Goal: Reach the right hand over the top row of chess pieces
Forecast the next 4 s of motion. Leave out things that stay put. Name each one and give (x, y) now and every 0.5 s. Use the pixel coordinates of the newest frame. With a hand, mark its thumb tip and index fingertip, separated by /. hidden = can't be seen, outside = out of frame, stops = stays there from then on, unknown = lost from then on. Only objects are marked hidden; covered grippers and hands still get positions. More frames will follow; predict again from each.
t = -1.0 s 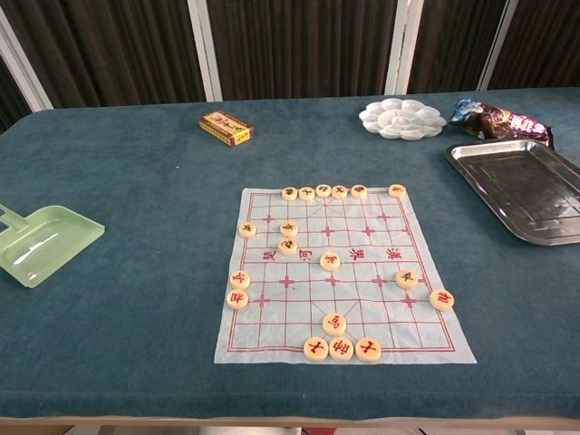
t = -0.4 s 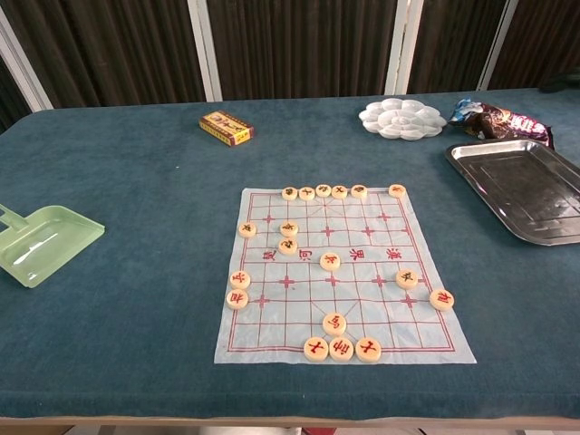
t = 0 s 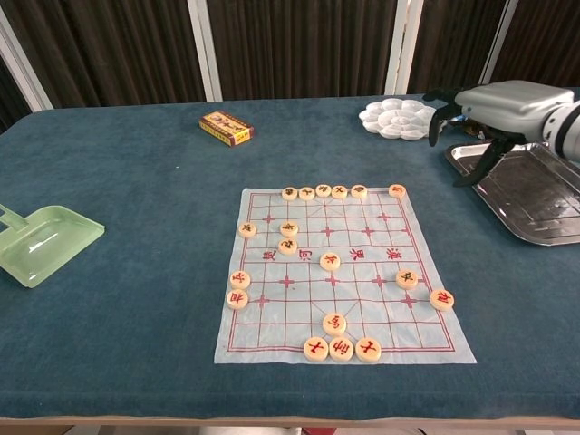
round xiangqi piece with red character: (397, 190) (397, 190) (397, 190) (397, 190) (397, 188) (368, 175) (361, 183) (357, 188) (357, 188)
right robot hand: (455, 185)/(432, 145) (408, 193)/(397, 170) (393, 201)/(387, 185) (394, 199)/(391, 184) (392, 197)/(390, 183) (364, 184)/(362, 169) (357, 191)/(356, 177) (353, 192)/(348, 177) (364, 167)/(346, 126)

